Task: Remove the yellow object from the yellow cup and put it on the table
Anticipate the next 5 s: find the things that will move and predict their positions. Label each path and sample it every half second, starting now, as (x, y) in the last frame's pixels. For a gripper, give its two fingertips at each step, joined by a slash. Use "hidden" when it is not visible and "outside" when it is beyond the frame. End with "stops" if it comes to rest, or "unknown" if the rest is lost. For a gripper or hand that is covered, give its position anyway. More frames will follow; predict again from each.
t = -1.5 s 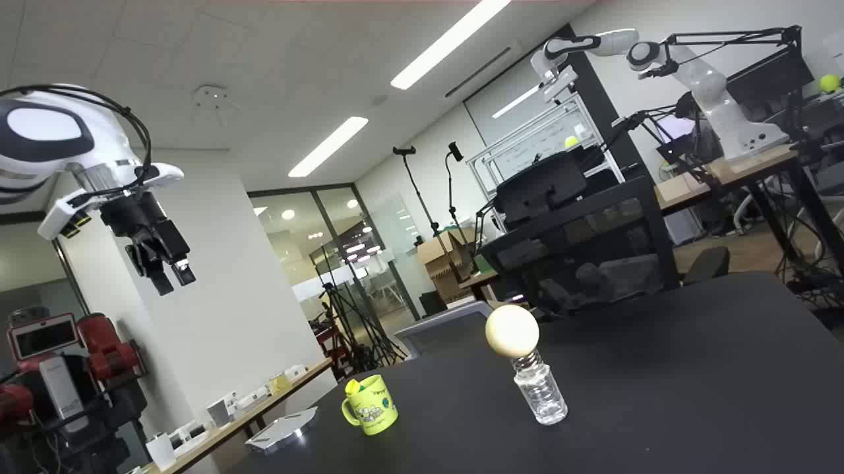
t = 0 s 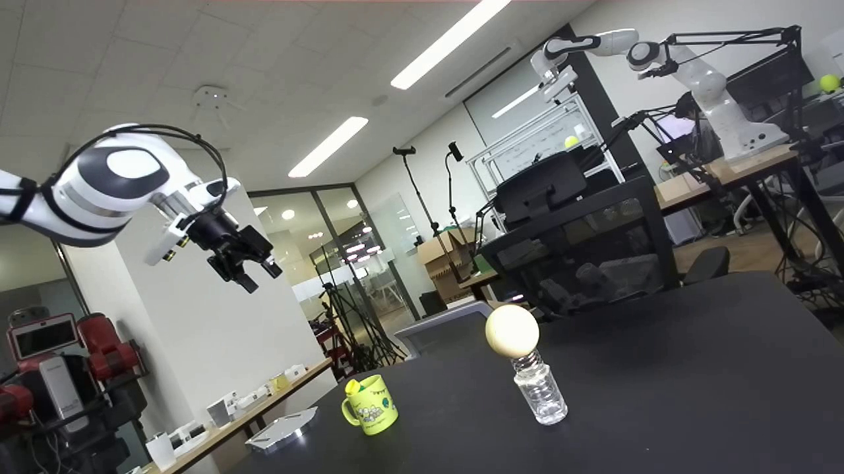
green and yellow glue stick: (368, 404) (368, 404) (368, 404) (368, 404) (368, 404) (366, 401) (359, 384) (354, 374) (354, 390) (354, 410) (350, 471)
black two-finger gripper: (253, 290)/(278, 274) (291, 316)/(317, 301) (307, 334)/(331, 319) (321, 349)/(344, 336) (338, 382)/(358, 373) (340, 389)/(360, 382) (337, 373)/(351, 368) (334, 362)/(344, 358) (331, 369)/(341, 366) (328, 382)/(339, 379) (330, 456)/(340, 453)

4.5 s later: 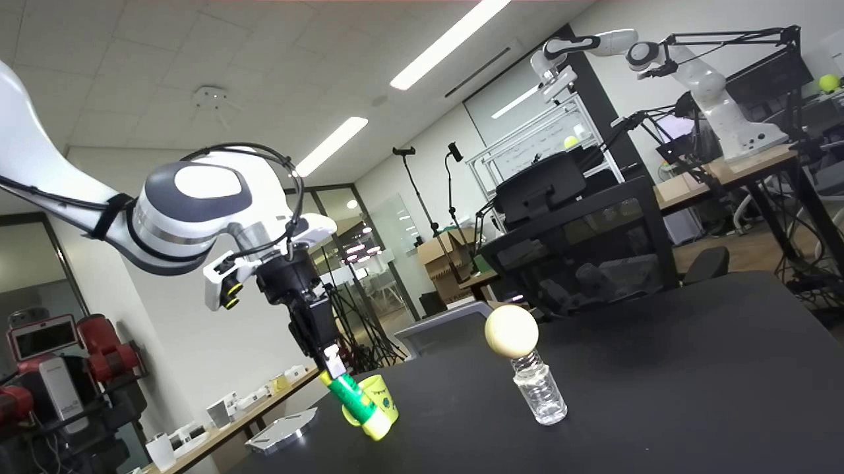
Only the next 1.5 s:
green and yellow glue stick: (355, 404) (350, 471) hidden (360, 473)
black two-finger gripper: (328, 375)/(339, 373) (330, 454)/(340, 451) (335, 473)/(347, 473) (334, 473)/(350, 473)

